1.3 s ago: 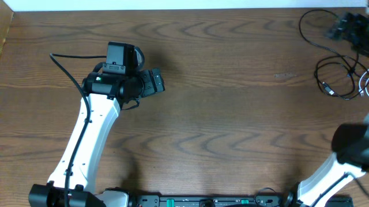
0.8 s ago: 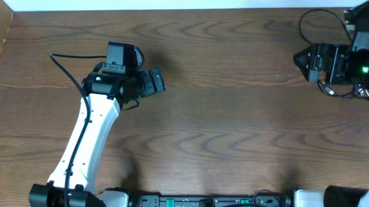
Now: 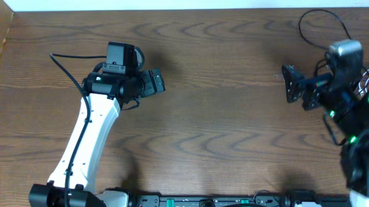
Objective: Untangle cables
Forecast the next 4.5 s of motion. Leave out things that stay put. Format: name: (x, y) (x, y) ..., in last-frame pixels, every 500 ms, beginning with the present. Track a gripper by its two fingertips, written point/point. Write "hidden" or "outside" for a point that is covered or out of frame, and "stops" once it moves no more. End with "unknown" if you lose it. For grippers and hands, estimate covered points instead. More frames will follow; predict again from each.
robot's left gripper: (137, 90)/(163, 82) (137, 90)/(163, 82) (137, 90)/(163, 82) (137, 90)/(163, 82) (135, 88)/(162, 80) (101, 77)/(137, 82) (107, 105)/(141, 111) (114, 114)/(145, 120) stops
robot's right gripper: (282, 68)/(322, 56) (276, 109)/(312, 103) (273, 117)/(305, 114) stops

